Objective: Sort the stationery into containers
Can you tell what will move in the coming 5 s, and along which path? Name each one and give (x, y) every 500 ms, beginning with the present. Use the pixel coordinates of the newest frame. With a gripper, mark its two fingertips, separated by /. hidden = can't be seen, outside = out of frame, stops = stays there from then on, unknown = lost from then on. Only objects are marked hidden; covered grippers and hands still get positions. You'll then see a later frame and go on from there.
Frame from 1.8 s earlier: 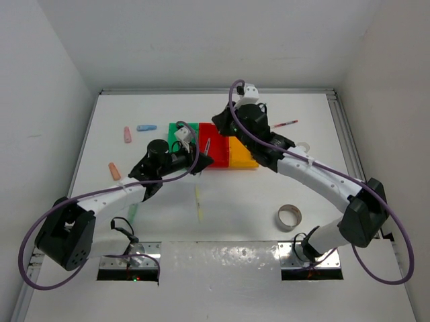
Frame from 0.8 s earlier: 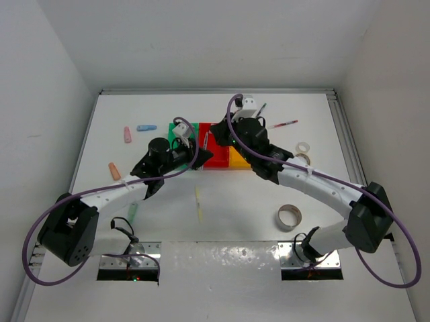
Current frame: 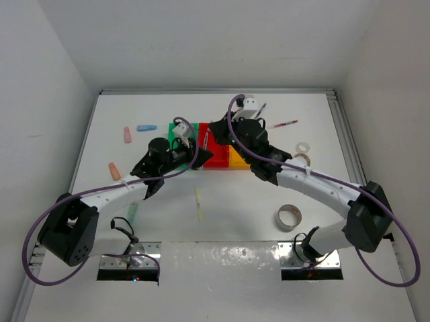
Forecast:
grey pen: (204, 151) (204, 150) (202, 152) (204, 155) (205, 160) (206, 165) (206, 166) (204, 169) (205, 166) (210, 166) (236, 157)
robot's left gripper: (212, 153)/(213, 154) (212, 154)/(213, 154) (210, 153)/(211, 153) (210, 156)/(211, 157) (213, 164)/(214, 165) (213, 167)/(214, 168) (213, 169)/(214, 170) (212, 173)/(212, 174) (212, 172)/(213, 173) (213, 169)/(216, 173) (214, 144)/(222, 165)
robot's right gripper: (211, 124)/(212, 124) (209, 126)/(210, 126) (205, 131)/(205, 131) (208, 137)/(209, 137) (207, 146)/(208, 146) (206, 151)/(207, 151) (205, 153)/(206, 153) (205, 158)/(205, 157) (202, 160)/(205, 159) (205, 159)/(206, 159) (234, 153)/(235, 152)

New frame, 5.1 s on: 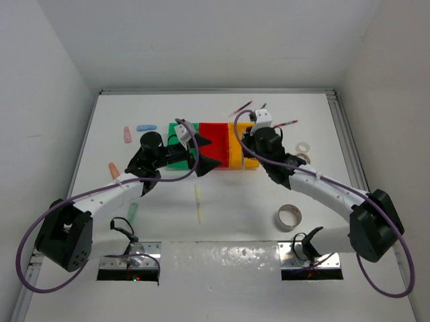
grey pen: (243, 154) (244, 147) (247, 148) (244, 141) (244, 146) (242, 145) (241, 144) (241, 143) (240, 142) (240, 142) hidden
yellow pen: (198, 204) (198, 204) (198, 204) (198, 204) (198, 204) (198, 204) (198, 204) (198, 204) (198, 205) (198, 206) (220, 167)
robot's left gripper: (212, 142)/(221, 162) (195, 135)/(210, 151) (192, 134)/(208, 149) (190, 134)/(207, 148) (189, 134)/(206, 148) (189, 134)/(205, 148) (188, 134)/(205, 147) (182, 131)/(201, 143) (126, 131)/(154, 127) (118, 140)/(145, 134) (123, 142)/(150, 137)
robot's right gripper: (242, 141)/(243, 141) (241, 134)/(242, 133) (240, 137)/(241, 137) (235, 125)/(236, 125) (238, 136)/(239, 136) (237, 137)/(237, 137) (234, 137)/(238, 135) (235, 123)/(249, 117) (187, 202)/(205, 186) (196, 201)/(197, 201) (208, 176)/(209, 176)

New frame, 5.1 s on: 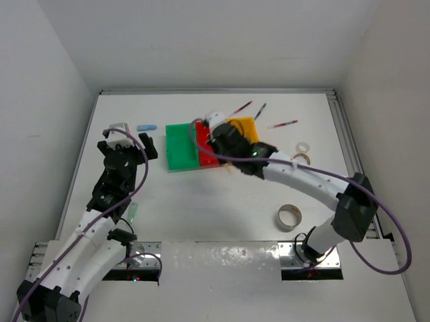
yellow pen: (224, 160) (242, 137) (241, 142) stops
red pen: (283, 124) (283, 124) (283, 124) (283, 124) (283, 124) (283, 124) (284, 124) (286, 124) (288, 127) (272, 116) (239, 132)
robot's left gripper: (123, 142)/(150, 137) (123, 143)/(148, 138) (122, 142)/(147, 137) (123, 140)/(148, 136) (125, 139)/(150, 136) (124, 140)/(149, 136) (123, 140)/(148, 136) (120, 137)/(146, 133) stops
robot's right gripper: (217, 150)/(218, 150) (240, 127)/(241, 127) (239, 132)/(239, 132) (237, 135)/(241, 131) (254, 106)/(264, 106) (285, 110)/(295, 121) (282, 120)/(289, 129) (286, 126)/(286, 126) (287, 131)/(287, 131) (275, 112)/(275, 112) (238, 124)/(238, 124)

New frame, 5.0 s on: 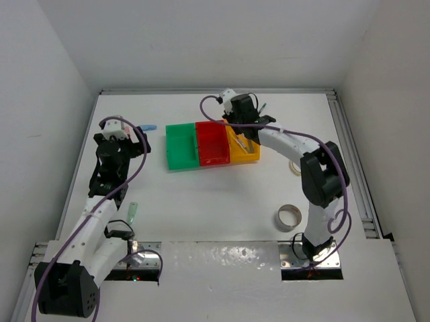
red pen: (239, 131) (242, 140) (242, 141) (243, 140) stops
green pen: (259, 112) (259, 112) (259, 112) hidden (259, 112) (259, 112) (263, 114) (268, 118) (255, 119) (242, 122) (242, 138)
robot's left gripper: (119, 137)/(144, 133) (120, 139)/(146, 135) (123, 139)/(148, 136) (124, 136)/(149, 133) (125, 127)/(150, 125) (127, 119)/(150, 117) (119, 110)/(143, 106) (118, 109)/(141, 105) (119, 109)/(143, 106) (130, 114)/(152, 111) (131, 116)/(153, 113)
robot's right gripper: (237, 123)/(238, 122) (241, 133)/(241, 132) (239, 136)/(243, 132) (245, 93)/(257, 95) (256, 101)/(264, 107) (260, 108)/(265, 113) (262, 112)/(266, 116) (271, 120)/(272, 120) (279, 113)/(279, 113) (236, 114)/(237, 114) (239, 136)/(239, 136)

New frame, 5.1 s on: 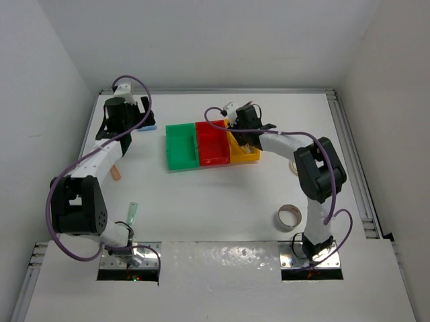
dark pink pen: (241, 109) (241, 109) (241, 109) (241, 109) (243, 112) (245, 116) (246, 118) (247, 118) stops
robot's right gripper: (239, 137)/(239, 137) (232, 130)/(243, 124) (240, 67)/(242, 68) (239, 99)/(239, 100) (247, 104)/(247, 104) (256, 110)/(256, 111) (265, 120)/(266, 121) (257, 108)/(263, 109) (255, 117)/(260, 119) (262, 113)/(265, 118) (260, 119)/(263, 126)

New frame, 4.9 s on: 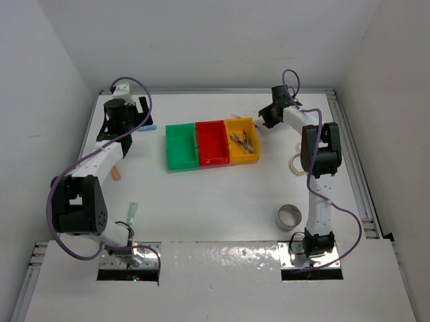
dark pink pen: (245, 121) (245, 121) (243, 120) (244, 121) (264, 131) (268, 133) (268, 133) (268, 133) (269, 134) (265, 131) (243, 119)
robot's right gripper: (261, 117)/(265, 123) (257, 122)/(260, 129) (256, 122)/(258, 129) (261, 128)/(261, 129) (280, 137)/(280, 138) (282, 136)/(286, 145) (272, 119)/(282, 124) (272, 133)/(280, 131) (272, 136)/(273, 136) (273, 131)/(274, 131) (234, 122)/(235, 122)

